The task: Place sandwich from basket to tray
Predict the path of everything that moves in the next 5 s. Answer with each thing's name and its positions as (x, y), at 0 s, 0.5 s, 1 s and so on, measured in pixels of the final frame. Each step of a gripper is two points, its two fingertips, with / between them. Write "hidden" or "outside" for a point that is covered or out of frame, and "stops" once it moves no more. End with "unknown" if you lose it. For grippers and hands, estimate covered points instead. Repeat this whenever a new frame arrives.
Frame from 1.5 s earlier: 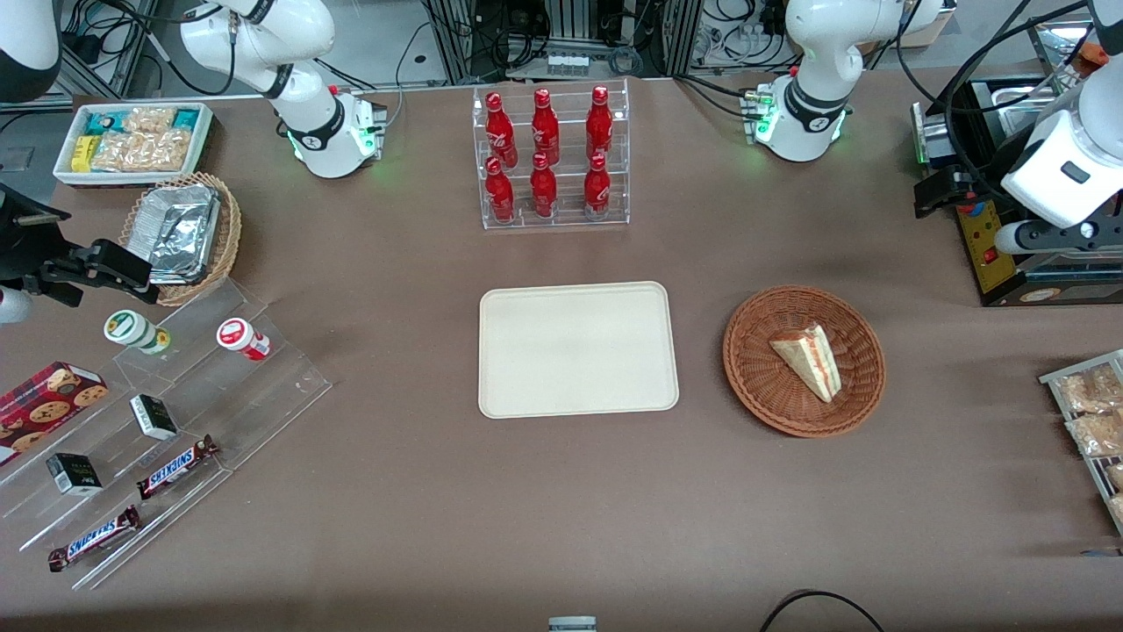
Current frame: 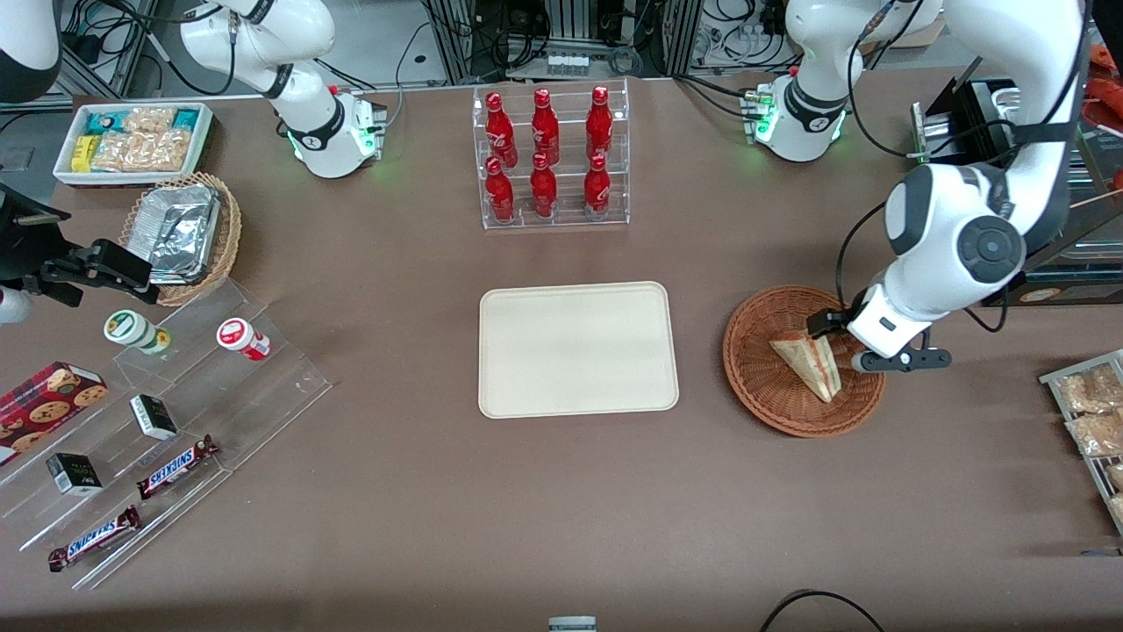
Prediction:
triangular sandwich: (809, 360) (809, 360) (809, 360) (809, 360) (811, 359) (796, 355) (733, 349) (642, 364) (594, 369) (573, 364) (570, 362)
gripper: (817, 334)/(868, 331) (800, 346)/(840, 322) (800, 353)/(830, 319) (793, 359)/(820, 327) (803, 351)/(813, 341) (805, 338)/(812, 332) (735, 328)/(745, 323) (632, 341)/(640, 338) (580, 346)/(587, 344) (565, 343)/(572, 341) (566, 342)/(574, 340)

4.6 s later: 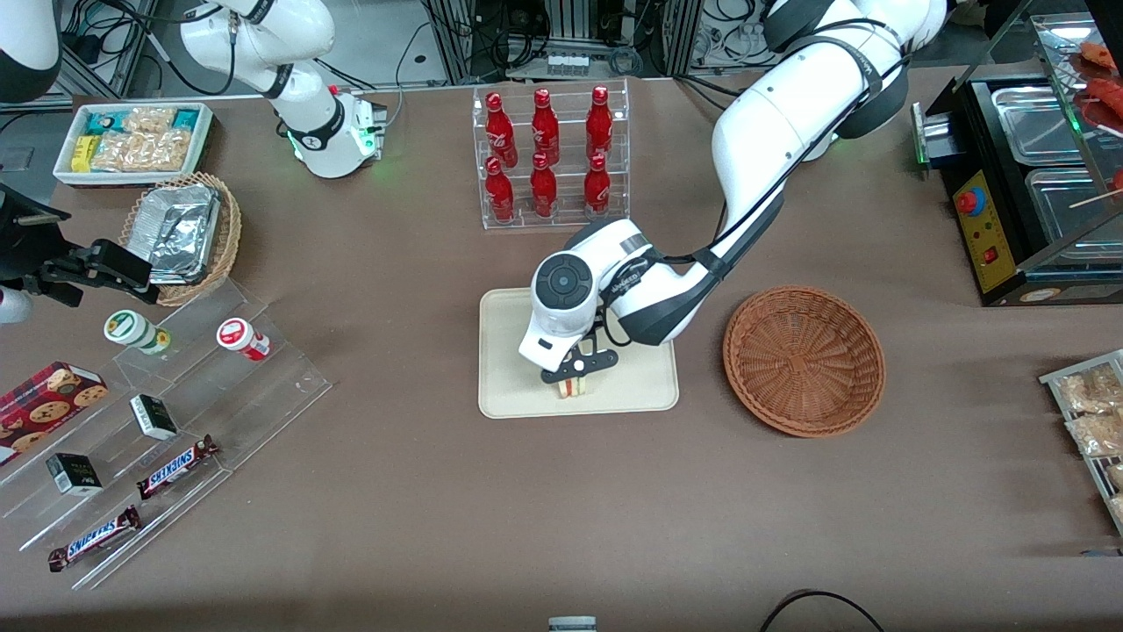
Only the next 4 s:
gripper: (564, 341)/(571, 339) (564, 344)/(577, 339) (553, 354)/(597, 337) (604, 348)/(658, 331) (725, 348)/(785, 332) (797, 334)/(861, 322) (849, 299)/(917, 291) (916, 232)/(987, 229) (958, 196)/(1032, 188)

